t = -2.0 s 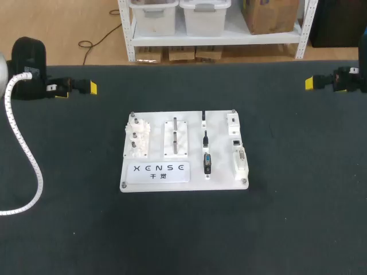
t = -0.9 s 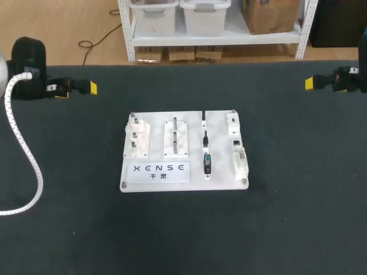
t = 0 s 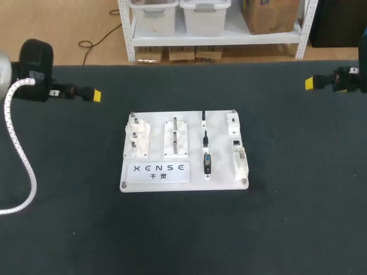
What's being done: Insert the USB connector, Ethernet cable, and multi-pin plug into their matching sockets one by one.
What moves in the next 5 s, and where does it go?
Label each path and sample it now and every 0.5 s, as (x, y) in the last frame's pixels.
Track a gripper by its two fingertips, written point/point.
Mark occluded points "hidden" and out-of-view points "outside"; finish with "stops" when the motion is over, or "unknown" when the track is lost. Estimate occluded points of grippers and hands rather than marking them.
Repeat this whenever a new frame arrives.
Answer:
robot's left gripper: (72, 96)/(98, 98) (97, 104)/(114, 122) (106, 112)/(107, 138) (109, 115)/(108, 139) stops
robot's right gripper: (308, 86)/(333, 88) (308, 86)/(333, 88) (308, 86)/(333, 88) (308, 86)/(333, 88) (308, 86)/(333, 88) (308, 86)/(333, 88) (291, 83)/(317, 81) (225, 83)/(256, 81) (201, 107)/(234, 105) (193, 110)/(226, 108) (194, 112)/(226, 110)

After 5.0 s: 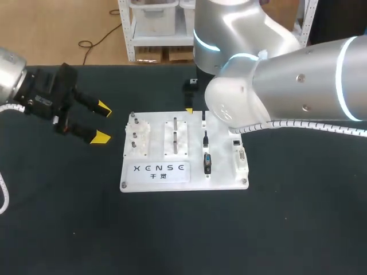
small black USB connector: (204, 116) (204, 116) (204, 116) (204, 115) (212, 105) (227, 108) (235, 111) (235, 114) stops
robot's right gripper: (194, 112)/(226, 110) (194, 114)/(223, 115) (200, 115)/(210, 116) (204, 114)/(207, 114) (211, 104)/(214, 104) (230, 109)/(233, 109) (234, 112)/(237, 112) (236, 114)/(239, 114) (236, 118)/(239, 117) (236, 117)/(239, 117) (231, 116)/(236, 115)

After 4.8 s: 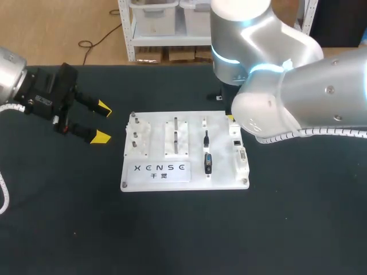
black Ethernet plug: (206, 139) (206, 139) (205, 139) (205, 139) (205, 138) (206, 133) (231, 133) (238, 135) stops
robot's right gripper: (235, 118)/(238, 118) (216, 108)/(236, 106) (197, 135)/(232, 132) (200, 140)/(219, 139) (202, 142)/(213, 141) (205, 135)/(210, 135) (231, 132)/(236, 132) (237, 136)/(242, 136) (237, 137)/(242, 137) (235, 135)/(240, 135) (237, 138)/(242, 138)

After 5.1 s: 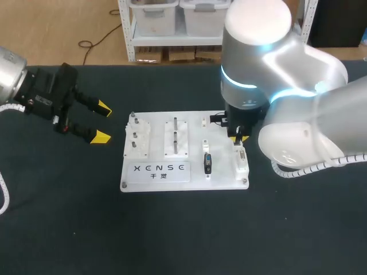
black multi-pin plug: (208, 164) (208, 164) (208, 164) (208, 164) (208, 164) (208, 164) (208, 164) (209, 161) (217, 151) (234, 149) (244, 148)
robot's right gripper: (237, 139)/(242, 139) (228, 132)/(242, 131) (201, 135)/(236, 131) (196, 154)/(232, 150) (193, 154)/(229, 150) (194, 158)/(231, 156) (202, 161)/(220, 160) (206, 164)/(212, 164) (216, 149)/(222, 149) (239, 147)/(246, 147) (242, 148)/(249, 147)

